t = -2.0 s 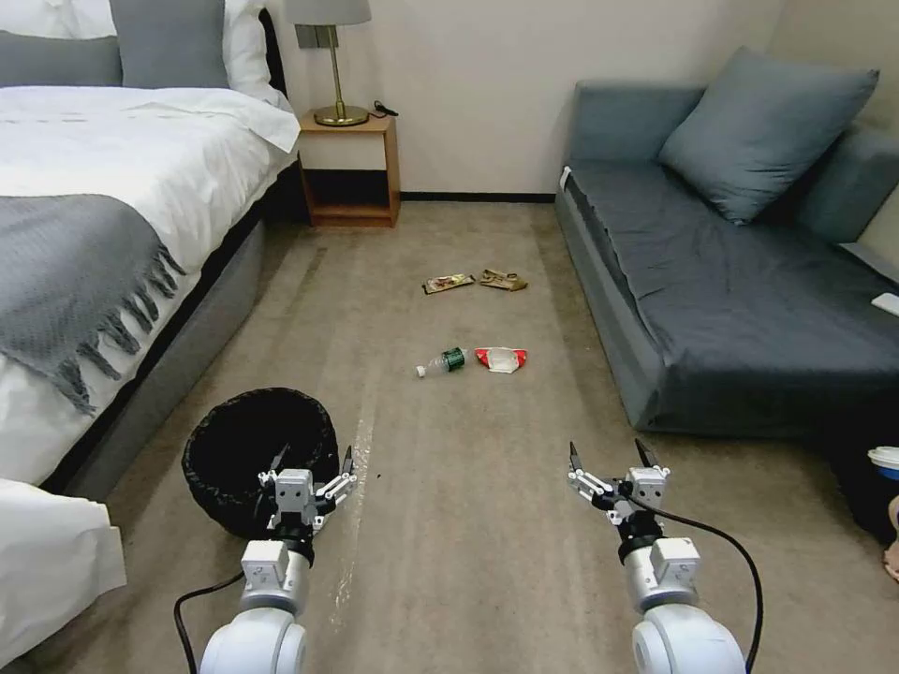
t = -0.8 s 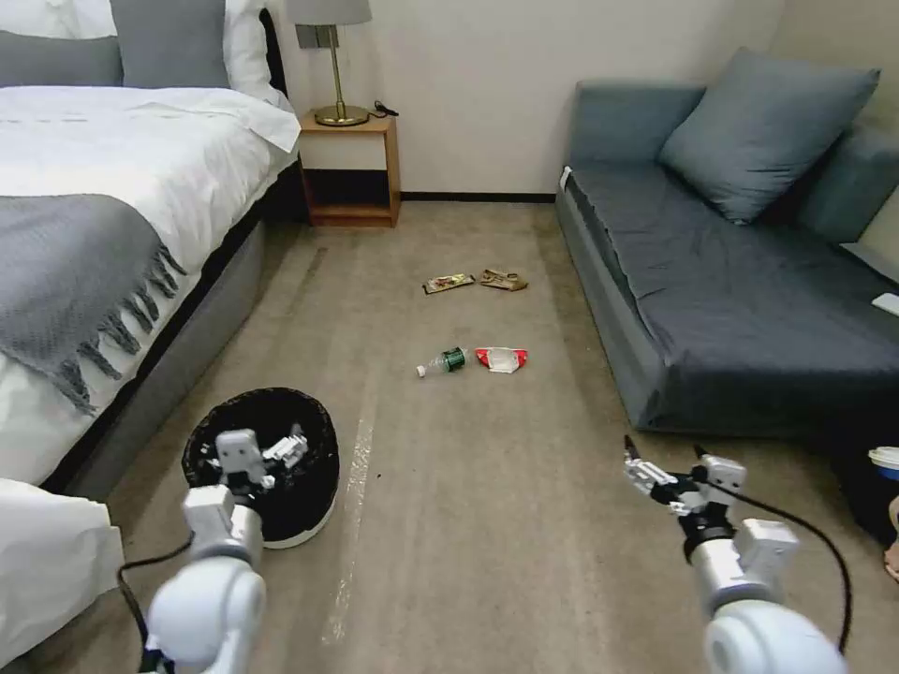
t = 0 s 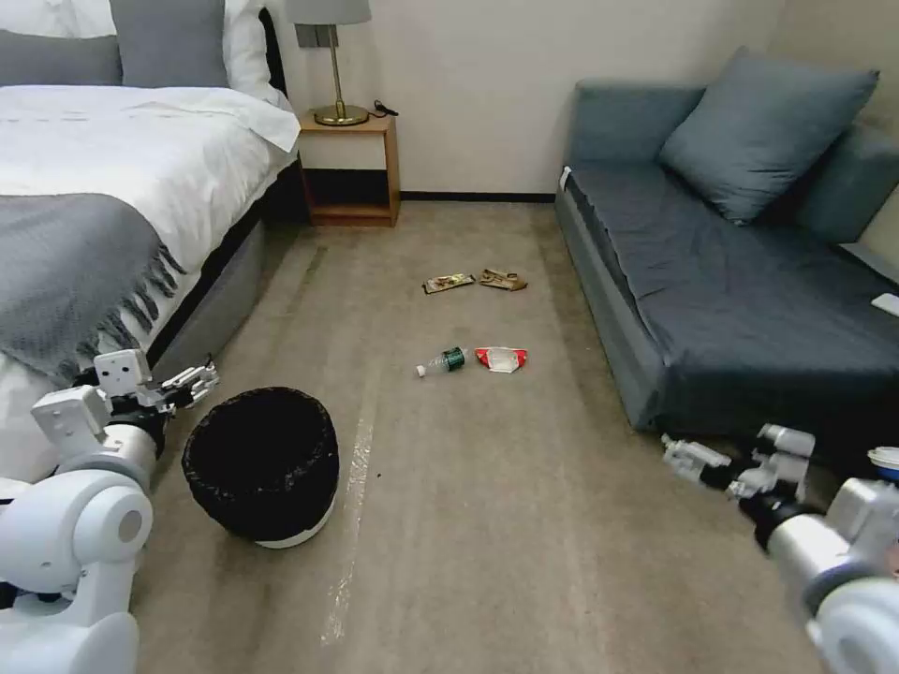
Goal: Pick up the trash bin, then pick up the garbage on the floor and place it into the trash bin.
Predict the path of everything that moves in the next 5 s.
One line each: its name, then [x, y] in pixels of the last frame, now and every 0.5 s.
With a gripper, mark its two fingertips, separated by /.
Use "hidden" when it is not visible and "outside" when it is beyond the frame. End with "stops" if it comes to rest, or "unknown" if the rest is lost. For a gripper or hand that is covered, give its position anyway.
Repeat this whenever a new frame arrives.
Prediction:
trash bin with black liner: [261, 466] [261, 466] [261, 466] [263, 466] [264, 465] [265, 456] [248, 430] [243, 433] stops
plastic bottle with green label: [444, 362] [444, 362] [444, 362] [447, 362] [448, 362] [445, 362] [444, 366] [445, 383] [445, 400] [445, 426] [445, 469]
red and white wrapper: [501, 359] [501, 359] [501, 359] [504, 359] [505, 359] [503, 359] [502, 363] [504, 379] [507, 396] [510, 418] [516, 461]
gold snack wrapper: [448, 284] [448, 284] [448, 284] [451, 284] [452, 284] [449, 284] [448, 286] [449, 296] [450, 306] [451, 320] [450, 347]
brown paper wrapper: [503, 281] [503, 281] [503, 281] [506, 281] [507, 281] [504, 281] [503, 283] [505, 293] [507, 303] [510, 318] [514, 344]
robot's left gripper: [136, 373]/[211, 355] [117, 407]/[185, 384] [158, 452]/[214, 427] [189, 478]/[238, 454] [208, 469]/[228, 459] [208, 446]/[210, 445] [173, 405]/[175, 404] [160, 408]/[163, 408] [163, 412]/[166, 412] [169, 410]/[172, 409] [169, 406]/[171, 406]
robot's right gripper: [735, 438]/[664, 426] [768, 376]/[697, 371] [762, 396]/[695, 386] [753, 395]/[686, 388] [736, 396]/[671, 390] [736, 385]/[672, 379] [729, 385]/[671, 374] [713, 397]/[658, 385] [711, 402]/[657, 389] [709, 409]/[656, 394] [702, 412]/[649, 399]

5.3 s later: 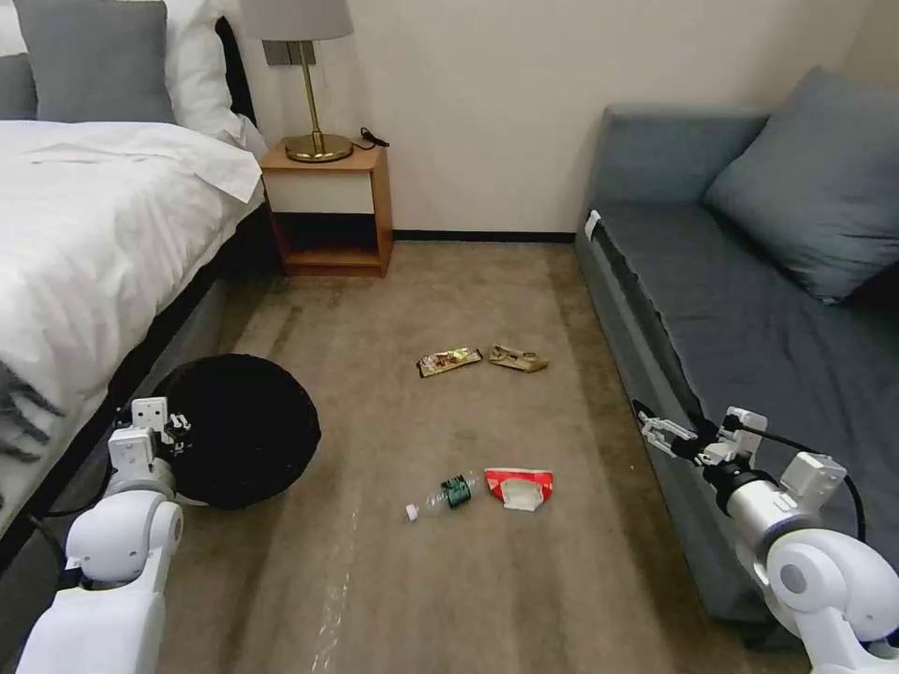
trash bin with black liner: [236, 431] [243, 427] [247, 440] [246, 448] [250, 452] [246, 469] [243, 456] [244, 459] [245, 462] [246, 465] [278, 465]
plastic bottle with green label: [445, 496] [445, 541] [445, 576] [445, 573] [445, 573] [445, 573] [445, 573] [449, 527] [452, 480] [455, 434] [388, 390]
red and white wrapper: [520, 487] [524, 529] [530, 562] stops
gold snack wrapper: [449, 362] [448, 385] [449, 403] stops
brown paper wrapper: [517, 359] [521, 382] [524, 400] [524, 400] [524, 400] [524, 400] [524, 400] [524, 400] [524, 400] [524, 400] hidden
robot's left gripper: [170, 404]/[172, 404] [173, 398]/[176, 398] [179, 410]/[182, 410] [184, 413]/[187, 413] [193, 415]/[195, 415] [186, 435]/[188, 435] [179, 423]/[182, 423] [176, 420]/[179, 420] [178, 420]/[180, 420] [184, 431]/[186, 431] [216, 432]/[219, 432]
robot's right gripper: [696, 414]/[642, 402] [683, 420]/[629, 409] [651, 417]/[600, 417] [580, 402]/[539, 420] [491, 458]/[468, 499] [469, 510]/[458, 562] [438, 538]/[433, 595] [453, 547]/[454, 584] [456, 529]/[455, 544] [461, 422]/[453, 433] [399, 386]/[387, 389]

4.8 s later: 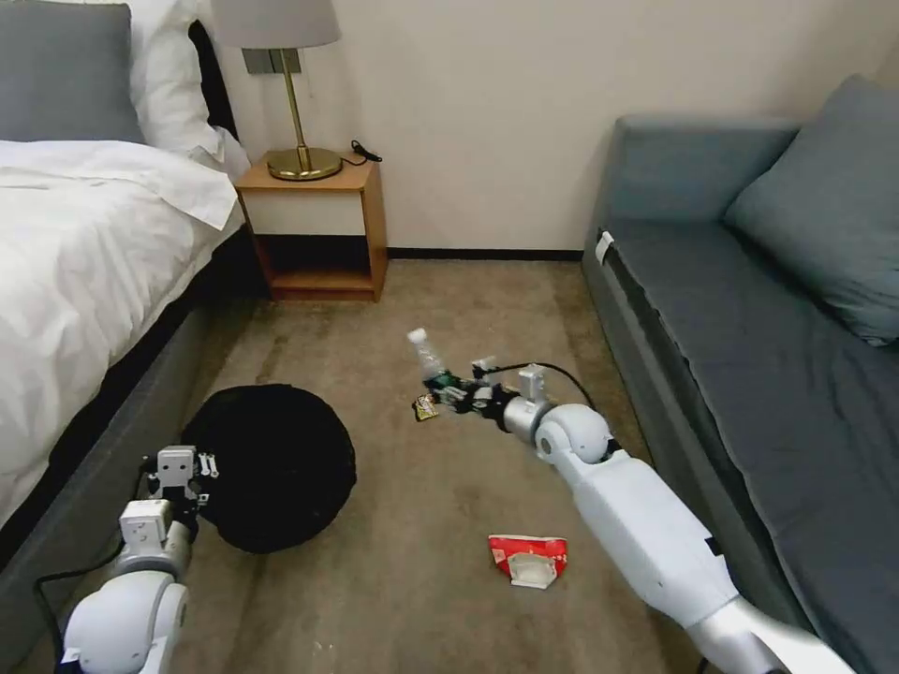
trash bin with black liner: [268, 468] [292, 461] [278, 463] [281, 468] [275, 475] [278, 476] [284, 477] [290, 478] [292, 480] [296, 480] [301, 480]
plastic bottle with green label: [437, 371] [315, 420] [305, 447] [301, 496] [296, 497] [301, 497] [306, 499] [311, 501] [313, 501] [317, 503] [322, 501]
red and white wrapper: [528, 560] [528, 560] hidden hidden [528, 560] [528, 560] [528, 559] [527, 558] [527, 552] [513, 517] [430, 410]
robot's left gripper: [205, 435]/[207, 435] [230, 430]/[232, 429] [215, 434]/[217, 434] [220, 439]/[222, 439] [213, 446]/[215, 445] [217, 446]/[219, 446] [227, 444]/[229, 444] [232, 449]/[234, 449] [234, 446]/[236, 446] [240, 446]/[242, 446] [241, 446]/[243, 446]
robot's right gripper: [439, 379]/[428, 384] [324, 431]/[310, 436] [315, 454]/[295, 464] [338, 441]/[295, 466] [384, 429]/[344, 457] [504, 473]/[480, 515] [531, 535]/[515, 585] [538, 538]/[526, 574] [527, 549]/[524, 558] [508, 515]/[508, 516] [426, 416]/[426, 416]

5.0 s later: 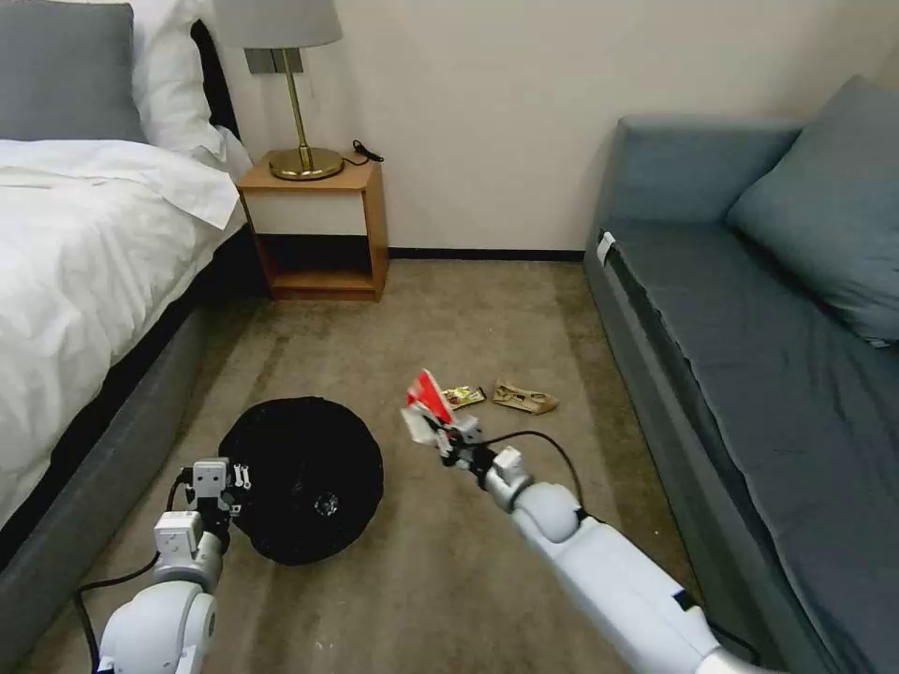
trash bin with black liner: [301, 480] [305, 487] [306, 487] [299, 484] [283, 481] [278, 481] [283, 484] [286, 484] [287, 481] [294, 480] [295, 479]
plastic bottle with green label: [322, 501] hidden hidden [319, 501] [305, 499] [301, 500] [304, 503] [308, 502] [309, 498] [315, 497] [317, 496]
red and white wrapper: [430, 410] [329, 458] [308, 481] [283, 484] [262, 486] [256, 487] [260, 490] [266, 489] [268, 487] [274, 486] [277, 486]
gold snack wrapper: [449, 403] [449, 403] [449, 403] [449, 403] [449, 403] [449, 403] [451, 414] [452, 432] [453, 460] [455, 493] [455, 520]
brown paper wrapper: [524, 400] [524, 400] [524, 400] [524, 400] [524, 400] [524, 400] [527, 411] [532, 428] [538, 456] [546, 490] [551, 517]
robot's left gripper: [241, 446]/[243, 446] [247, 456]/[249, 456] [253, 454]/[255, 454] [247, 452]/[249, 452] [220, 451]/[222, 451] [217, 451]/[219, 451] [224, 454]/[227, 454] [228, 455]/[230, 454] [231, 457]/[233, 457] [240, 456]/[242, 456] [239, 457]/[241, 456]
robot's right gripper: [426, 416]/[426, 416] [321, 459]/[321, 459] [331, 479]/[326, 486] [365, 433]/[336, 458] [503, 405]/[459, 420] [530, 423]/[486, 434] [530, 423]/[486, 434] [526, 424]/[483, 436] [527, 427]/[484, 440] [524, 431]/[482, 446] [513, 434]/[473, 455]

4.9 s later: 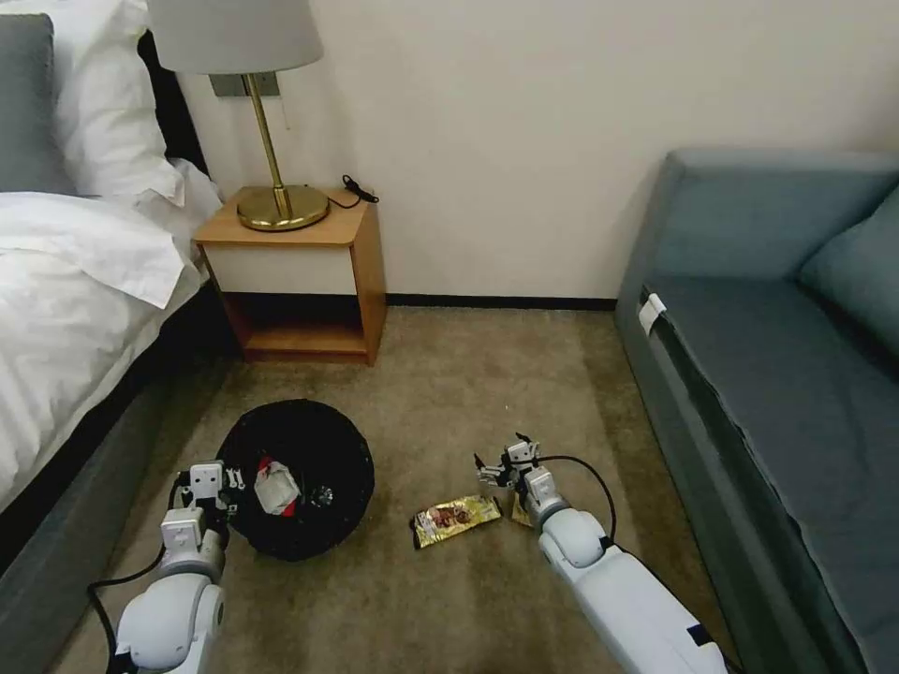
trash bin with black liner: [295, 479] [295, 480] [296, 483] [297, 489] [300, 491] [298, 492] [295, 489] [298, 491] [299, 493] [308, 487] [319, 478]
red and white wrapper: [277, 486] [276, 485] [275, 485] [275, 488] [277, 488] [272, 485] [268, 483] [271, 486] [272, 486] [279, 480] [291, 471]
gold snack wrapper: [455, 520] [454, 523] [454, 525] [454, 525] [454, 525] [455, 524] [457, 524] [454, 484] [445, 442] [389, 413] [339, 433]
robot's left gripper: [239, 457]/[241, 457] [235, 464]/[237, 464] [236, 473]/[239, 472] [238, 478]/[240, 478] [238, 473]/[240, 473] [233, 463]/[234, 463] [232, 460]/[233, 460] [235, 462]/[235, 462] [236, 463]/[237, 463] [245, 457]/[246, 457] [258, 447]/[259, 447]
robot's right gripper: [517, 435]/[476, 454] [482, 447]/[460, 489] [478, 473]/[471, 521] [478, 490]/[474, 537] [483, 490]/[478, 535] [483, 500]/[480, 530] [483, 512]/[482, 521] [480, 491]/[479, 491] [472, 451]/[472, 451] [416, 427]/[416, 427] [355, 452]/[355, 452]

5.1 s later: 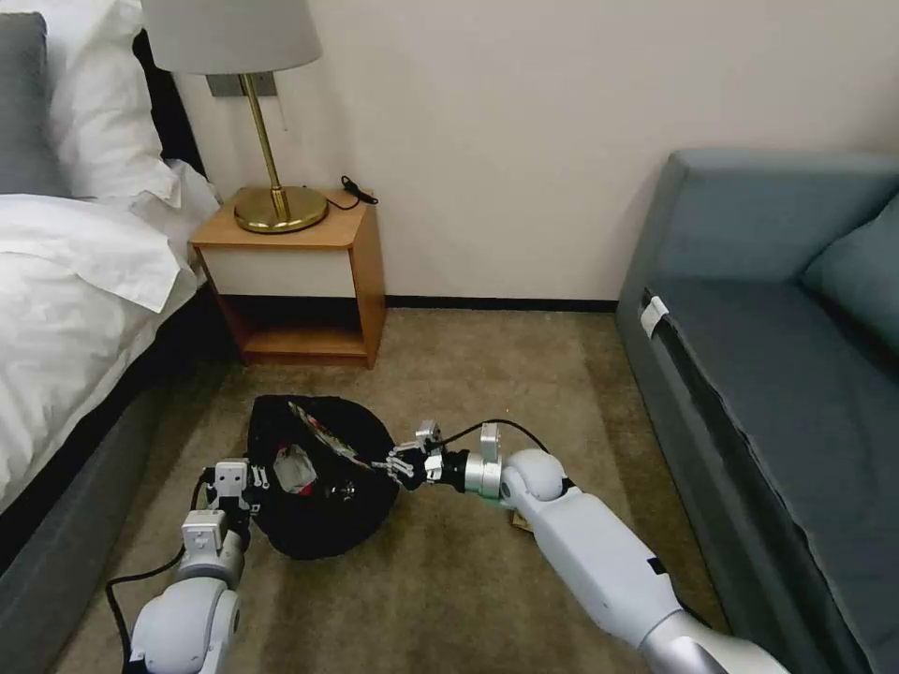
gold snack wrapper: [329, 437] [341, 449] [323, 469] [324, 469] [326, 473] [324, 473] [324, 474] [322, 473] [319, 469] [317, 470] [323, 462]
brown paper wrapper: [552, 521] [552, 521] [552, 521] [552, 521] [552, 521] [553, 521] [553, 518] [531, 486] [494, 438] [386, 416] [326, 454]
robot's right gripper: [361, 456]/[361, 457] [383, 455]/[375, 470] [393, 433]/[371, 476] [488, 462]/[488, 516] [527, 486]/[525, 535] [543, 486]/[537, 531] [550, 493]/[544, 524] [546, 505]/[544, 512] [493, 434]/[492, 435] [377, 410]/[377, 411] [322, 444]/[322, 445]

